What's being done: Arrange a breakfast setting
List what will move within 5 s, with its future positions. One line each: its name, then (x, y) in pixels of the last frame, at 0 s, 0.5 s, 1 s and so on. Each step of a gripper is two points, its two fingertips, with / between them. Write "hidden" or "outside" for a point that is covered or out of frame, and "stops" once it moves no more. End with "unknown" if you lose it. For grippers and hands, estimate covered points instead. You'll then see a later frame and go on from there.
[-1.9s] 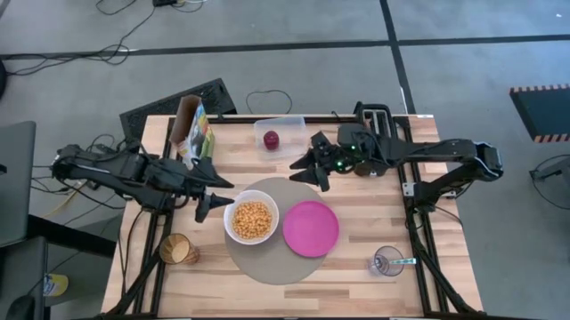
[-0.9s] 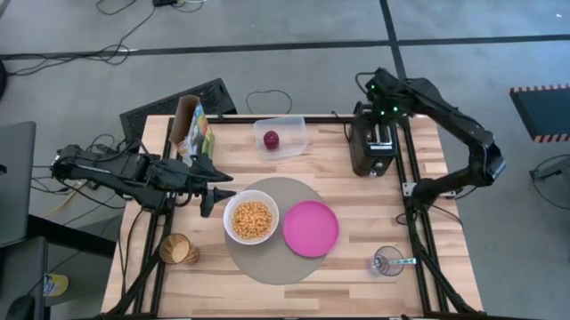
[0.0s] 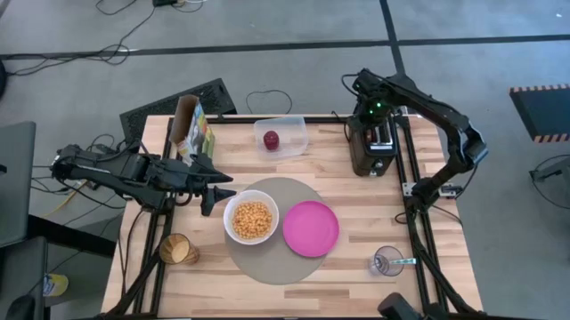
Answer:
brown bread slice: (369, 130) (368, 128) (355, 133) (341, 147) (319, 195) (312, 217) (310, 227) (307, 230) stops
robot's right gripper: (369, 129)/(373, 127) (374, 125)/(376, 125) (374, 111)/(376, 111) (343, 143)/(344, 142) (321, 194)/(321, 193) (317, 213)/(317, 212) (315, 219)/(316, 219) (315, 225)/(316, 225) (314, 220)/(316, 219) (315, 222)/(321, 218) (306, 209)/(308, 203)

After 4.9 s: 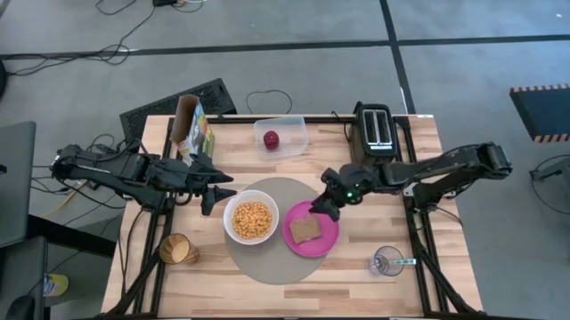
robot's right gripper: (308, 211)/(311, 205) (294, 197)/(295, 191) (271, 174)/(277, 162) (256, 156)/(265, 148) (252, 134)/(264, 125) (254, 127)/(267, 118) (264, 144)/(278, 135) (265, 145)/(277, 134) (267, 144)/(277, 133) (269, 143)/(277, 133) (272, 136)/(279, 124)

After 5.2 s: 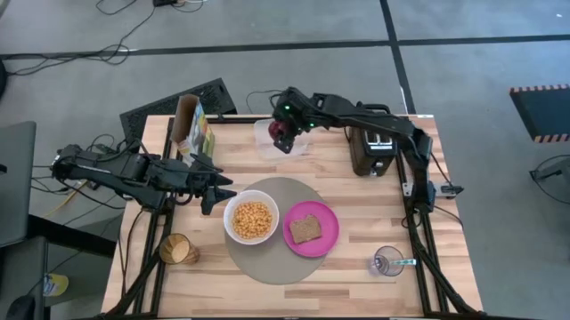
red apple: (277, 131) (287, 159) (287, 184) (286, 189) stops
robot's left gripper: (233, 183)/(236, 193) (232, 183)/(236, 193) (233, 183)/(236, 193) (232, 183)/(236, 192) (232, 183)/(236, 192) (232, 183)/(236, 192) (241, 180)/(245, 190) (260, 192)/(262, 203) (262, 197)/(266, 206) stops
robot's right gripper: (276, 136)/(282, 123) (288, 167)/(292, 153) (288, 192)/(291, 178) (285, 195)/(289, 181) (283, 198)/(288, 180) (288, 193)/(293, 174) (310, 198)/(314, 178) (363, 212)/(370, 194) (400, 234)/(411, 219) (412, 259)/(428, 246) (406, 264)/(422, 254)

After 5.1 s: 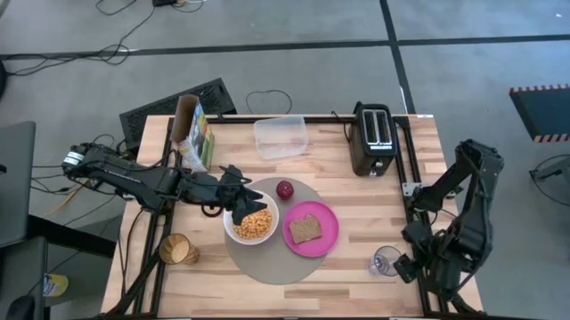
spoon with teal striped handle: (395, 262) (395, 262) (394, 264) (393, 263) (392, 261) (392, 257) (392, 241) (346, 183) (302, 153) (273, 143) (265, 140)
robot's left gripper: (263, 197)/(267, 205) (263, 197)/(267, 205) (263, 197)/(267, 205) (263, 197)/(267, 205) (263, 197)/(267, 205) (263, 197)/(267, 205) (265, 192)/(269, 201) (269, 185)/(272, 200) (266, 158)/(267, 178) (237, 127)/(242, 146) (234, 125)/(237, 136)
robot's right gripper: (403, 265)/(419, 255) (400, 266)/(414, 258) (406, 265)/(412, 261) (405, 262)/(408, 260) (409, 257)/(412, 254) (413, 250)/(414, 247) (416, 235)/(417, 232) (374, 188)/(375, 185) (326, 161)/(327, 158) (308, 148)/(309, 144) (293, 147)/(293, 144)

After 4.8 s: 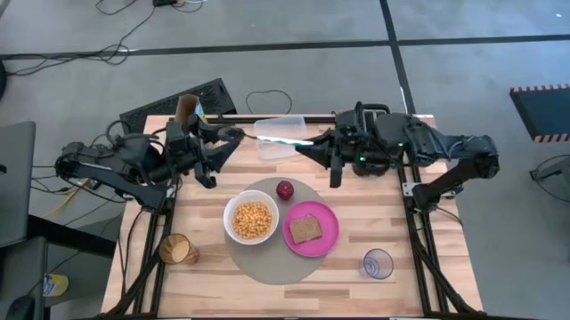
spoon with teal striped handle: (266, 139) (263, 140) (265, 139) (265, 141) (249, 156) (224, 199) (204, 224) (199, 232) (202, 229) (208, 228) (208, 228)
robot's left gripper: (235, 126)/(239, 140) (235, 128)/(237, 135) (237, 131)/(239, 136) (238, 134)/(238, 134) (223, 139)/(223, 139) (207, 176)/(207, 176) (195, 200)/(195, 200) (195, 207)/(195, 207) (201, 207)/(201, 207) (208, 207)/(208, 207) (212, 202)/(212, 202)
robot's right gripper: (297, 147)/(298, 144) (294, 144)/(295, 141) (295, 143)/(296, 140) (295, 145)/(296, 141) (318, 156)/(320, 142) (322, 177)/(324, 162) (317, 186)/(320, 170) (314, 194)/(317, 178) stops

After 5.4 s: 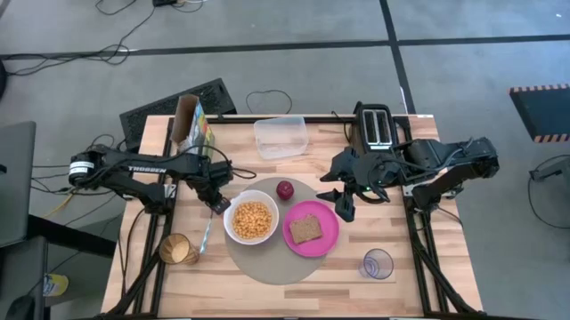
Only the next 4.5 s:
spoon with teal striped handle: (208, 228) (215, 225) (219, 222) (219, 224) (219, 226) (220, 226) stops

